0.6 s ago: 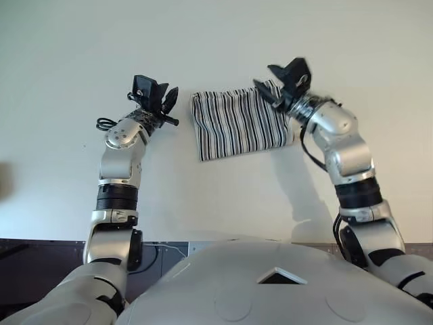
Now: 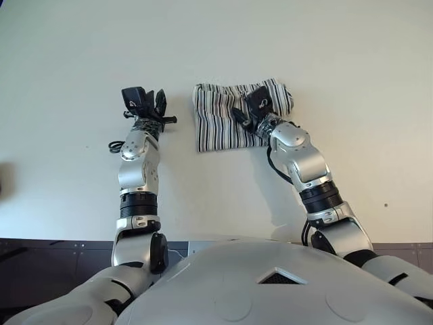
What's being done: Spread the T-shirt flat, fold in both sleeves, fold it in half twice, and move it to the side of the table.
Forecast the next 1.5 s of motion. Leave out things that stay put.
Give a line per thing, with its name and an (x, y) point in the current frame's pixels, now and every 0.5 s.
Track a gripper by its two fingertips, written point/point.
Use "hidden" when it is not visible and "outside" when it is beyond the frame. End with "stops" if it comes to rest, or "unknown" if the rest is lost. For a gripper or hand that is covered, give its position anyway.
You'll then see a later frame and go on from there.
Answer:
folded striped T-shirt: (241, 116) (430, 110) (424, 108) (419, 107)
left gripper: (152, 91)/(162, 89) (150, 93)/(159, 90) (147, 88)/(157, 86) (145, 85)/(155, 82)
right gripper: (233, 108)/(246, 97) outside outside (417, 32)/(432, 30)

